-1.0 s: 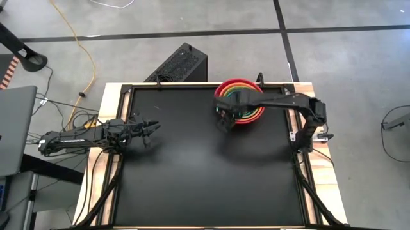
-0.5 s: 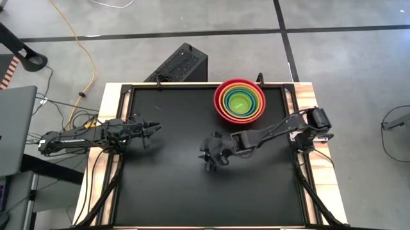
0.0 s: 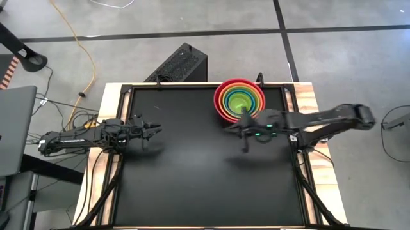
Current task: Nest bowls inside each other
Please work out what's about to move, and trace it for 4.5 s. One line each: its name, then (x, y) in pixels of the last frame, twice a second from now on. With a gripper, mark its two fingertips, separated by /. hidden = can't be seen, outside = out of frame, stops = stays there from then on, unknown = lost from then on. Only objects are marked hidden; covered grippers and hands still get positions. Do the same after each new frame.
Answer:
right gripper: (224, 128)/(224, 130) (244, 128)/(244, 130) (248, 132)/(248, 134) (250, 136)/(250, 137) stops

